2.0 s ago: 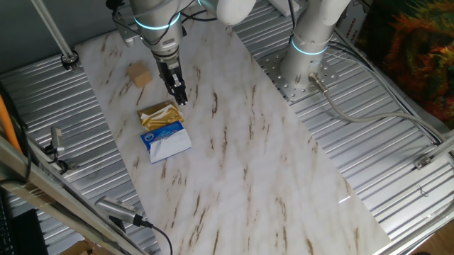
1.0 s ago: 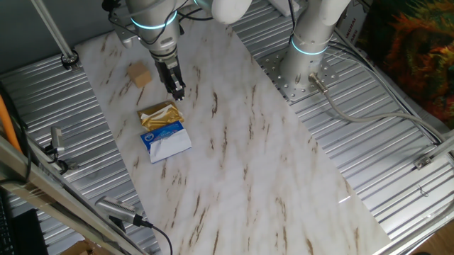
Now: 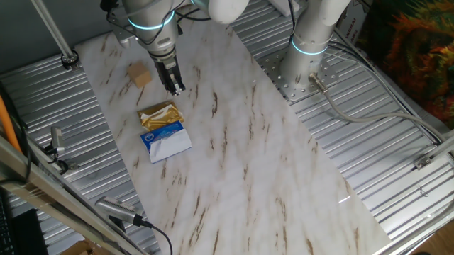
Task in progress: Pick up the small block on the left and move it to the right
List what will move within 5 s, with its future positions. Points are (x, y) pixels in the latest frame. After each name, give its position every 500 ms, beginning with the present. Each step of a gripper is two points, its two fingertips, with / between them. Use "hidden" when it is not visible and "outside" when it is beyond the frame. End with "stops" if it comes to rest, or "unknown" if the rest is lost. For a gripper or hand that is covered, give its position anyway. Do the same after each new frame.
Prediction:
gripper: (176, 95)/(176, 95) (168, 87)/(168, 87) (146, 72)/(146, 72) (138, 71)/(138, 71) (134, 73)/(134, 73) stops

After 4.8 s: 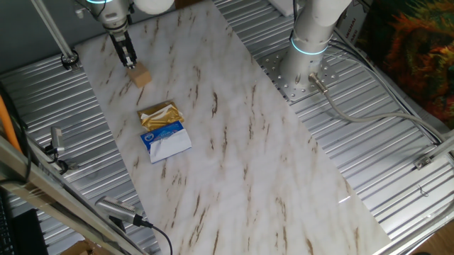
gripper: (134, 70)/(134, 70) (131, 69)/(131, 69) (130, 70)/(130, 70) (130, 71)/(130, 70) (133, 74)/(128, 67) (135, 77)/(125, 62) (137, 80)/(125, 63) (140, 84)/(128, 67) (141, 85)/(129, 69) (141, 86)/(129, 69) (140, 85)/(131, 72)

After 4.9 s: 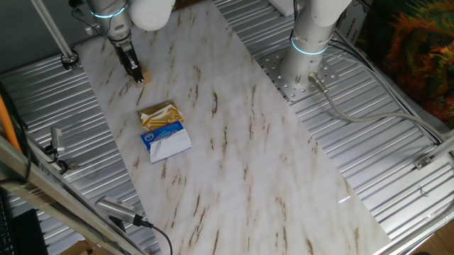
small wooden block: (139, 74) (139, 75) (140, 75) (140, 75) (140, 75) (140, 75) (139, 75) (134, 67) (134, 63) (133, 57) (132, 53)
gripper: (141, 86)/(130, 70) (140, 84)/(132, 74) (139, 84)/(132, 74) (139, 84)/(132, 74) (139, 84)/(132, 74) (139, 84)/(132, 73) (137, 83)/(130, 73) (134, 76)/(127, 66) (132, 69)/(125, 58) (132, 64)/(124, 53) (132, 62)/(125, 52)

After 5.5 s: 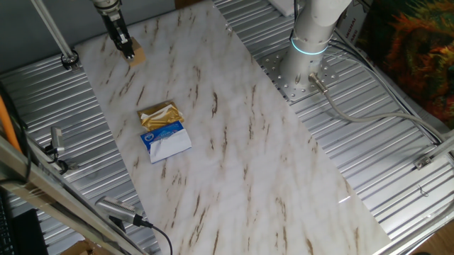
small wooden block: (132, 52) (132, 52) (132, 52) (132, 52) (132, 52) (132, 55) (133, 59) (132, 72) (132, 86) (132, 95) (132, 96)
gripper: (131, 61)/(124, 50) (131, 61)/(124, 50) (131, 61)/(124, 51) (131, 61)/(124, 51) (131, 61)/(124, 51) (131, 61)/(124, 51) (131, 64)/(124, 54) (131, 85)/(124, 73) (130, 104)/(124, 90) stops

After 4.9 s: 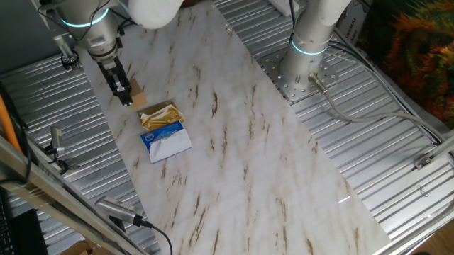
small wooden block: (132, 96) (132, 96) (133, 95) (132, 95) (130, 94) (130, 93) (130, 93) (131, 94) (134, 95) (144, 110) (158, 134)
gripper: (130, 105)/(124, 91) (130, 105)/(124, 91) (131, 104)/(123, 91) (133, 103)/(121, 92) (134, 102)/(120, 93) (134, 102)/(119, 94) (134, 101)/(120, 93) (134, 100)/(120, 93) (136, 101)/(122, 92) (146, 116)/(134, 105) (158, 145)/(147, 130)

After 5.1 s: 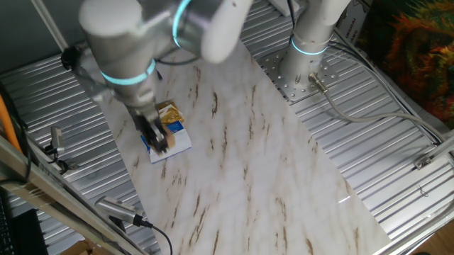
small wooden block: (161, 140) (169, 153) (178, 167) (186, 181) (187, 183) (188, 185) (190, 186) (191, 187) (192, 189) stops
gripper: (161, 151)/(150, 136) (177, 183)/(166, 166) (182, 188)/(171, 172) (185, 191)/(174, 175) (185, 193)/(177, 176) (186, 197)/(179, 179) (188, 198)/(181, 181) (190, 200)/(183, 183) stops

